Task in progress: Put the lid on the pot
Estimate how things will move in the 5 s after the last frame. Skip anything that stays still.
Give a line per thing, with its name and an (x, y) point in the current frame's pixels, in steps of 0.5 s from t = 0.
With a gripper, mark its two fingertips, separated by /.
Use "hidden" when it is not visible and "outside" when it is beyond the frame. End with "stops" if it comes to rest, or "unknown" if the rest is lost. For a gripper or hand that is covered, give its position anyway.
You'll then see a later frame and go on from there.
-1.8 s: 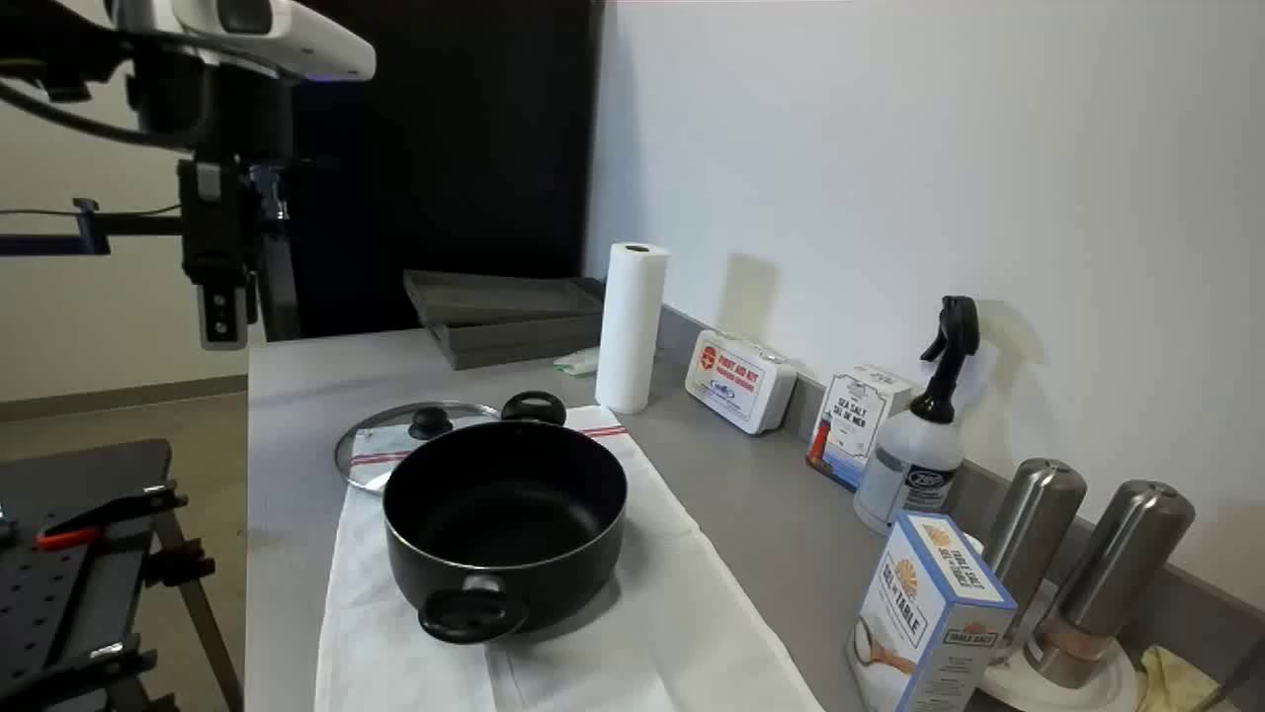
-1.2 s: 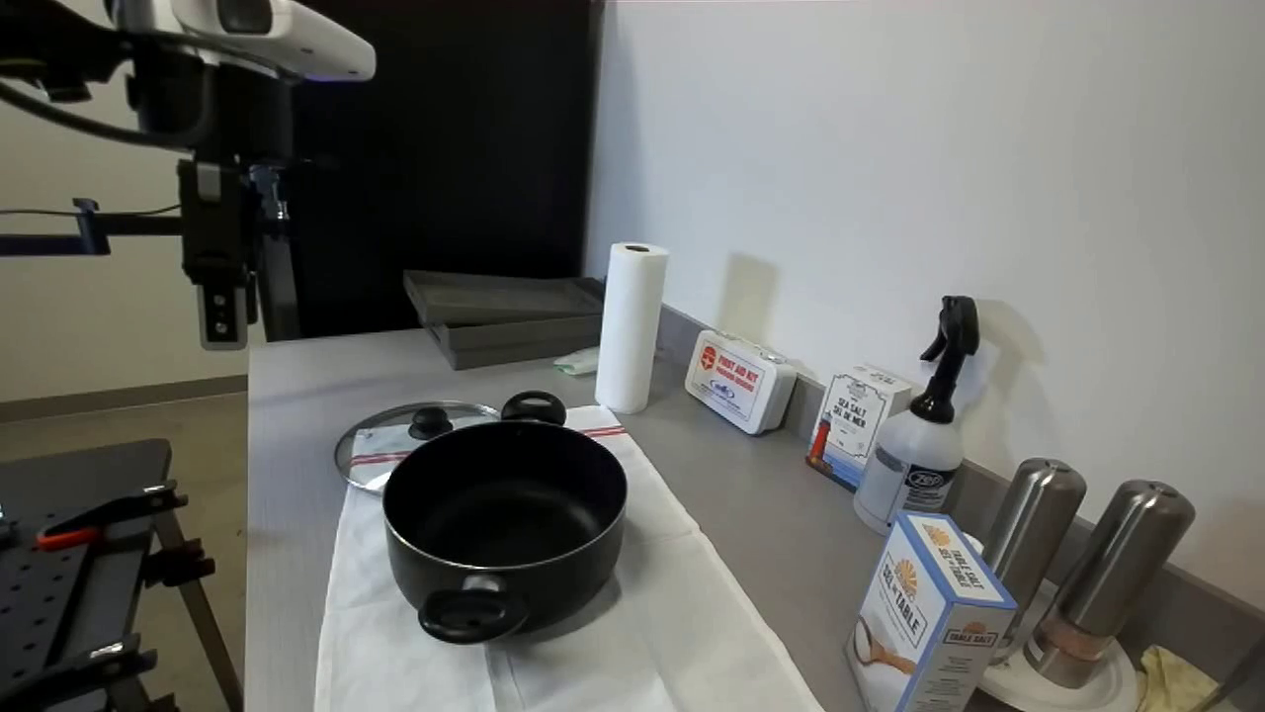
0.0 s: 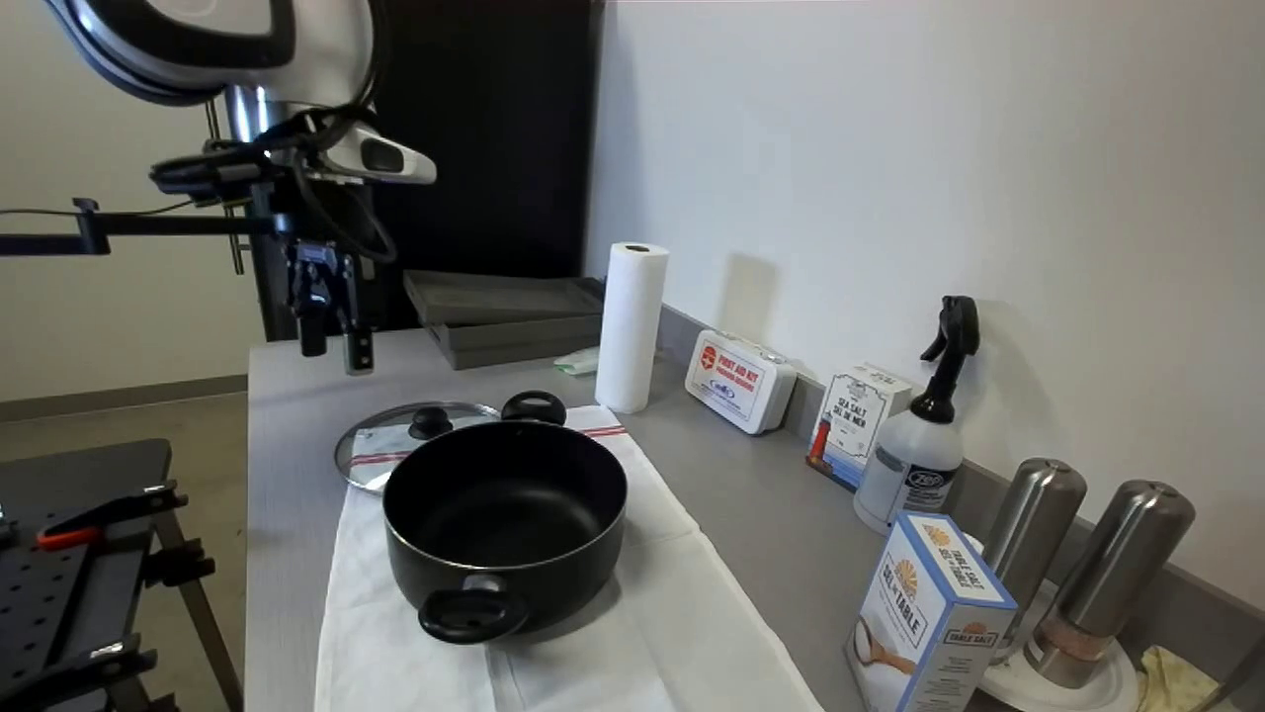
glass lid with black knob: (429, 449) (429, 449) (429, 449) (429, 449) (429, 449) (429, 449) (421, 432) (415, 411) (419, 384) (448, 383) (489, 412)
gripper: (361, 375)/(318, 358) (435, 378)/(378, 365) (461, 390)/(403, 376) (452, 415)/(394, 401) (447, 429)/(389, 415) (446, 430)/(411, 423) (444, 427)/(412, 420) (433, 393)/(401, 388) (436, 363)/(402, 359) (466, 359)/(433, 353) (511, 392)/(479, 381)

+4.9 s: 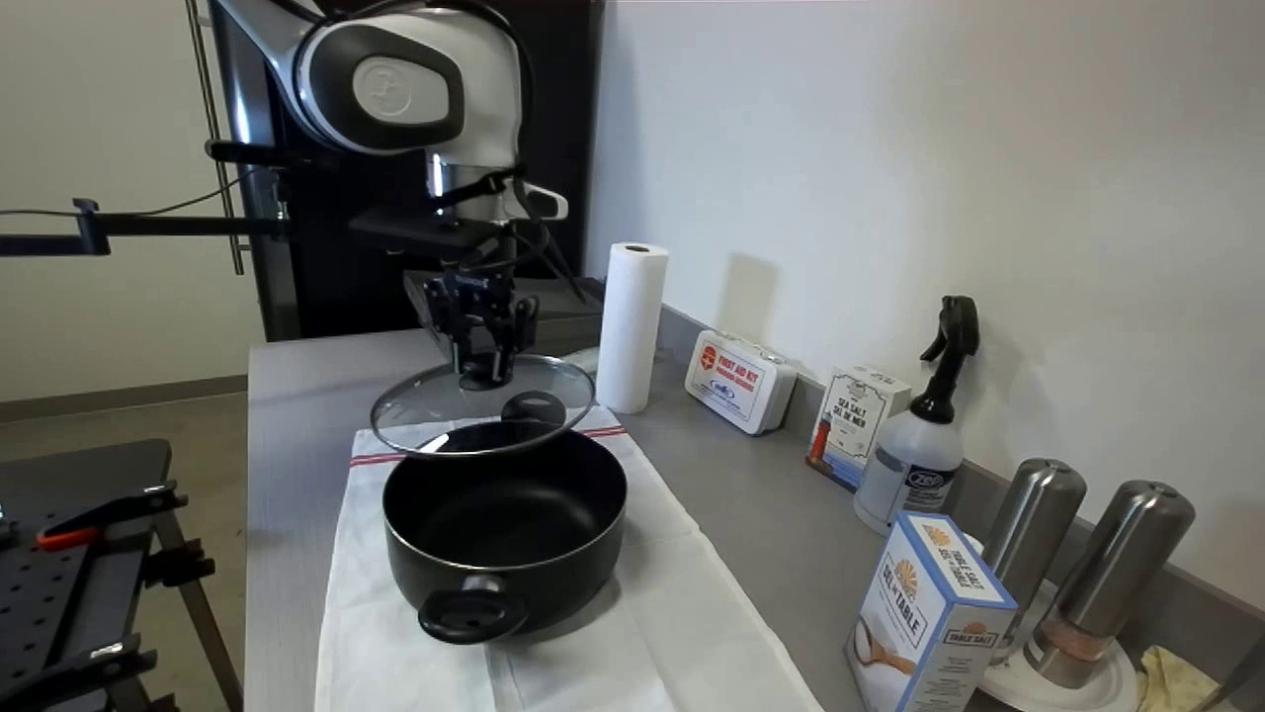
glass lid with black knob: (482, 403) (507, 435) (516, 459) (515, 477) (513, 485) (517, 485) (510, 489) (507, 487) stops
gripper: (501, 383)/(468, 374) (529, 414)/(499, 399) (536, 438)/(508, 418) (532, 456)/(506, 434) (532, 466)/(506, 444) (533, 466)/(508, 444) (527, 468)/(502, 446) (521, 465)/(495, 443) stops

